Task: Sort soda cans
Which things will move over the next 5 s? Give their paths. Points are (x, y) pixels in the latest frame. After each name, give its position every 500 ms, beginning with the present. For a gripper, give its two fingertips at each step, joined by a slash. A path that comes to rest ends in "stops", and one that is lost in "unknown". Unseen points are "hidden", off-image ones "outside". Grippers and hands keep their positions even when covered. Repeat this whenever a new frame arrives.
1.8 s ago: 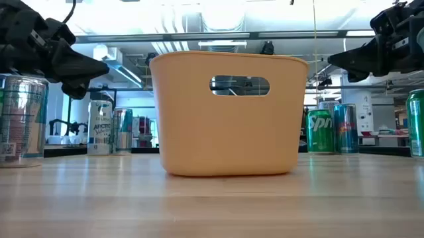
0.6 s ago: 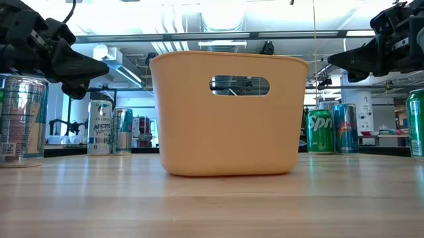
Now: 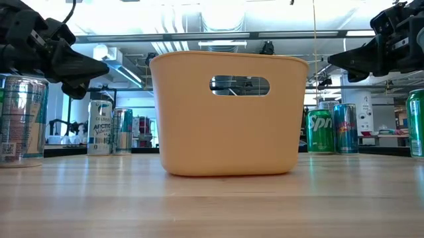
left gripper: (109, 67)/(108, 71) (109, 67)/(108, 71) (109, 67)/(108, 71) (109, 67)/(108, 71) (109, 67)/(108, 71) (109, 60)/(109, 64) (108, 28)/(110, 34) (111, 26)/(113, 34) (122, 16)/(123, 31) (131, 6)/(132, 29) (150, 0)/(142, 20)
right gripper: (328, 58)/(329, 62) (328, 58)/(329, 62) (328, 57)/(329, 61) (329, 50)/(329, 54) (328, 21)/(328, 25) (319, 11)/(321, 17) (352, 22)/(368, 34) (378, 19)/(407, 35) (379, 22)/(403, 39) (379, 24)/(399, 43) (387, 17)/(388, 42)

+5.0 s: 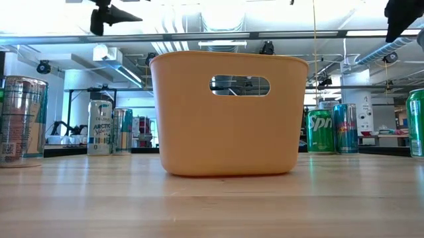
silver and blue Red Bull can: (23, 122) (23, 122) (23, 122) (21, 122) (19, 122) (17, 122) (15, 122) (55, 84) (133, 29) (189, 42) (201, 75)
left gripper: (150, 0)/(142, 20) (160, 17)/(148, 38) (78, 65)/(74, 57) (56, 77)/(60, 70) (34, 90)/(47, 82) (18, 97)/(38, 89) (8, 98)/(33, 88) (45, 60)/(64, 52) (118, 5)/(129, 3) (180, 22)/(168, 17) (194, 56)/(180, 49)
right gripper: (387, 17)/(388, 42) (385, 18)/(386, 42) (373, 35)/(378, 48) (368, 36)/(375, 49) (363, 37)/(372, 50) (361, 37)/(370, 51) (361, 37)/(370, 51) (357, 32)/(366, 46) (351, 25)/(357, 40) stops

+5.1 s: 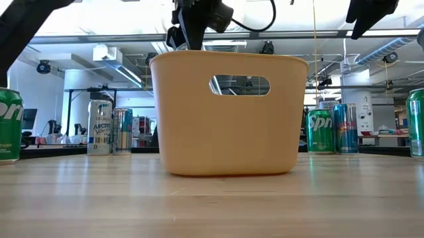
silver and blue Red Bull can: (202, 82) (144, 81) (85, 80) (44, 89) (27, 113) (18, 122) (19, 121) (25, 121) stops
left gripper: (195, 63)/(182, 56) (136, 60)/(133, 53) (77, 56)/(84, 50) (34, 64)/(50, 57) (18, 88)/(39, 80) (8, 96)/(33, 89) (4, 85)/(33, 87) (23, 53)/(39, 73) (48, 39)/(49, 47) (72, 26)/(60, 22) (87, 18)/(66, 7)
right gripper: (348, 23)/(354, 39) (343, 27)/(348, 42) (337, 30)/(342, 45) (323, 33)/(327, 45) (295, 36)/(299, 43) (278, 55)/(286, 57) (272, 72)/(293, 67) (279, 89)/(289, 98) (267, 90)/(275, 98) (255, 91)/(261, 98) (248, 91)/(252, 99)

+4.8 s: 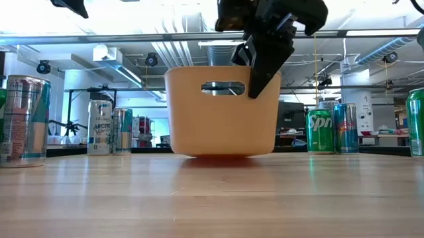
yellow-orange plastic basket: (223, 110) (223, 114) (223, 117) (224, 121) stops
dark orange plastic basket: hidden hidden hidden hidden hidden hidden hidden (7, 30) (34, 28) (88, 17) (111, 10)

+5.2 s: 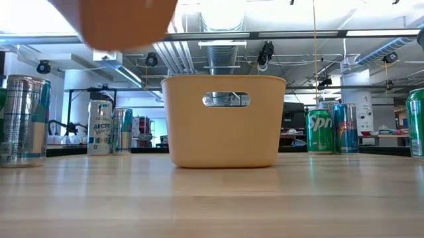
silver and blue Red Bull can: (25, 121) (25, 121) (25, 121) (23, 121) (18, 121) (14, 121) (10, 121) (9, 121) (9, 121) (6, 121) (5, 121)
dark orange plastic basket: (113, 8) (123, 17) (102, 35) (89, 58) (89, 86) (89, 105) (92, 117) (95, 122) (94, 122) (90, 121) (87, 121)
left gripper: outside outside outside (21, 36)/(29, 30) (22, 74)/(31, 68) (21, 98)/(31, 91) (27, 112)/(36, 105) (27, 116)/(38, 109) (18, 117)/(42, 107) (9, 108)/(34, 98) (3, 97)/(30, 89)

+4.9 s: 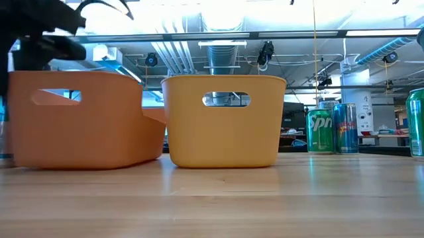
gray-blue plastic basket: (421, 40) (421, 40) (421, 40) (421, 40) (421, 41) (420, 42) (418, 43) (411, 44) (404, 46) (377, 37) (338, 21)
left gripper: (1, 100)/(28, 91) (8, 85)/(38, 82) (14, 89)/(35, 85) (19, 94)/(31, 89) (21, 95)/(31, 90) (22, 96)/(32, 91) (23, 94)/(33, 90) (20, 82)/(35, 82) (18, 71)/(36, 75) (18, 62)/(39, 69) (20, 54)/(42, 64)

